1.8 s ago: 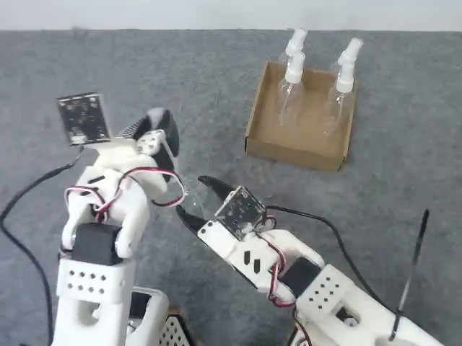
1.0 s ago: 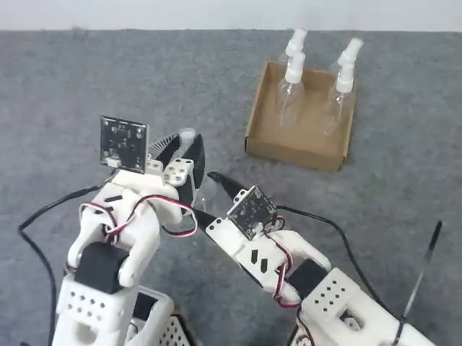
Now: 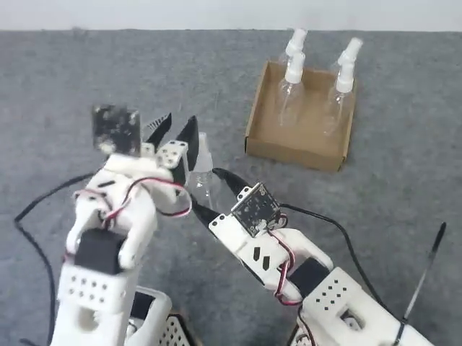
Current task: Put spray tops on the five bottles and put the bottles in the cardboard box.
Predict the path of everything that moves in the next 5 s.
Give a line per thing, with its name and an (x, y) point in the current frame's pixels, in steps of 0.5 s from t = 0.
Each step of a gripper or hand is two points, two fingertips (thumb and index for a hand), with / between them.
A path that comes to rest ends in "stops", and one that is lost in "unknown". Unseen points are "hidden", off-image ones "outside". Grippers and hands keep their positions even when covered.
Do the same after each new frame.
clear plastic bottle: (206, 196) (208, 199) (209, 199) (217, 167) (223, 155) (227, 160) (258, 138) (271, 102) (274, 107) (275, 117) (276, 122)
white spray top: (201, 156) (201, 162) (201, 162) (210, 126) (218, 115) (226, 123) (263, 105) hidden hidden hidden hidden
left gripper: (171, 112)/(195, 115) (172, 124)/(195, 127) (162, 128)/(186, 128) (166, 155)/(190, 157) (173, 167)/(201, 176) (181, 168)/(215, 187) (185, 168)/(229, 185) (186, 170)/(191, 172) (178, 167)/(183, 169) stops
right gripper: (190, 195)/(212, 169) (190, 195)/(214, 170) (190, 195)/(214, 169) (196, 163)/(223, 140) (199, 151)/(229, 129) (199, 154)/(233, 133) (232, 128)/(267, 112) (249, 88)/(284, 78) (257, 98)/(289, 86) (261, 110)/(292, 98) (263, 113)/(292, 102)

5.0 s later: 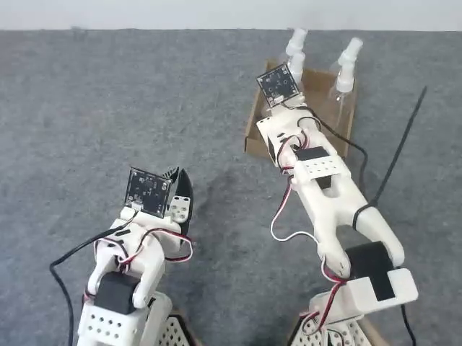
right gripper: (263, 113)/(292, 102) (258, 118)/(289, 105) (258, 118)/(301, 84) (258, 118)/(307, 91) (258, 113)/(308, 87) (258, 101)/(314, 76) (267, 117)/(324, 90) (274, 141)/(327, 116) (280, 171)/(323, 150) (286, 201)/(320, 184) (307, 219)/(324, 211)

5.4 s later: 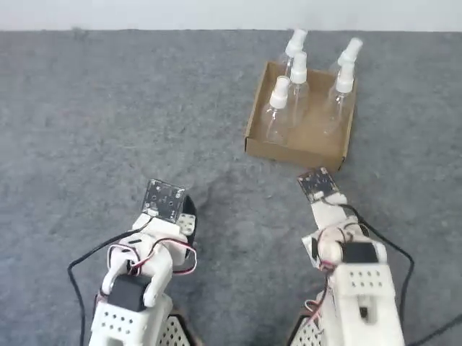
left gripper: (183, 195)/(187, 195) (178, 221)/(183, 221) stops
right gripper: (324, 232)/(330, 230) (345, 231)/(349, 231) stops

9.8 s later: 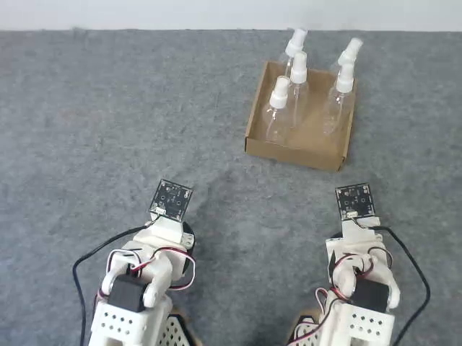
clear plastic bottle: (275, 125) (275, 125) (275, 125) hidden hidden hidden (277, 194) hidden hidden hidden hidden
clear plastic bottle: (296, 105) (296, 105) (296, 105) hidden hidden hidden (291, 172) hidden hidden (289, 175) (289, 175)
clear plastic bottle: (287, 74) (287, 74) (287, 74) hidden hidden hidden hidden hidden hidden (313, 208) (313, 208)
clear plastic bottle: (336, 112) hidden hidden hidden hidden hidden (334, 113) (334, 113) (334, 113) (371, 114) (423, 132)
clear plastic bottle: (338, 83) hidden hidden hidden hidden hidden hidden hidden hidden (362, 182) (362, 182)
white spray top: (279, 95) (279, 95) (279, 95) hidden hidden hidden hidden hidden hidden (209, 198) (209, 198)
white spray top: (299, 70) (299, 70) (299, 70) hidden hidden hidden hidden hidden hidden (203, 174) (203, 174)
white spray top: (295, 45) (295, 45) (295, 45) hidden hidden hidden hidden hidden hidden (198, 155) (198, 155)
white spray top: (345, 79) hidden hidden (348, 72) (373, 105) (397, 137) (441, 112) hidden hidden (236, 195) (236, 195)
white spray top: (349, 54) hidden hidden hidden hidden hidden hidden hidden hidden (237, 169) hidden
hand on the left: outside outside (390, 46)/(347, 15) (316, 54)/(314, 23) (315, 72)/(309, 47) (313, 90)/(303, 71) (276, 46)/(261, 33) (222, 92)/(207, 85) (248, 138)/(231, 127) (302, 136)/(281, 120) (263, 155)/(242, 148)
hand on the right: outside outside (408, 85)/(393, 31) (339, 89)/(331, 76) (358, 111)/(351, 98) (377, 132)/(372, 119) (426, 105)/(429, 88) (318, 119)/(315, 102) (284, 131)/(263, 98) (404, 114)/(378, 68) (448, 119)/(437, 90)

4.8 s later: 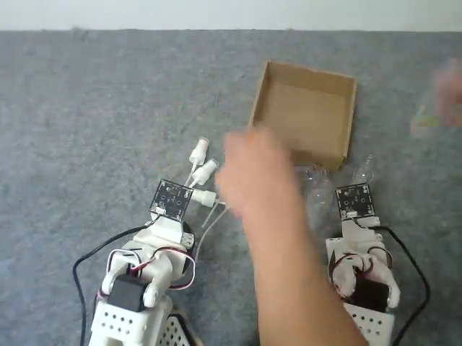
clear plastic bottle: (427, 115) (415, 156) (413, 190) (442, 197) (434, 196) stops

